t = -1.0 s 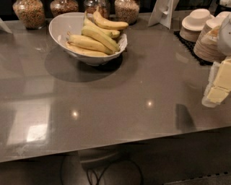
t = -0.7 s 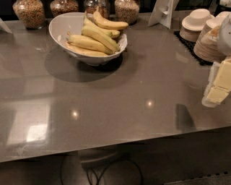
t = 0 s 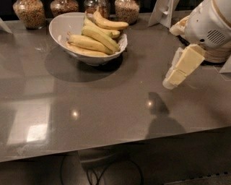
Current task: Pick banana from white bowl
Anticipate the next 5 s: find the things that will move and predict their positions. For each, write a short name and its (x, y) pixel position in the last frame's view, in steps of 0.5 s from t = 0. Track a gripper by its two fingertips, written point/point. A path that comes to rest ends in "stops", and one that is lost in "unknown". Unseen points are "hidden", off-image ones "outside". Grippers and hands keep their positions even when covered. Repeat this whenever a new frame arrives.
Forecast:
robot gripper: (168, 85)/(171, 31) (143, 71)/(151, 23) (129, 60)/(140, 15) (119, 51)/(132, 9) (104, 40)/(115, 8) (94, 32)/(103, 10) (93, 33)/(102, 13) (92, 34)/(100, 16) (92, 36)/(101, 19) (95, 37)/(102, 24) (97, 38)/(102, 28)

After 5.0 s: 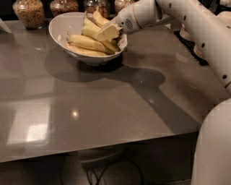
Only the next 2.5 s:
greenish-yellow banana: (101, 37) (101, 37) (101, 37) (104, 35) (111, 30) (114, 24)
robot gripper: (97, 38)/(102, 28) (98, 39)/(103, 30) (100, 39)/(105, 30) (102, 37)/(107, 29) (108, 31)/(112, 22) (112, 27)/(116, 17)

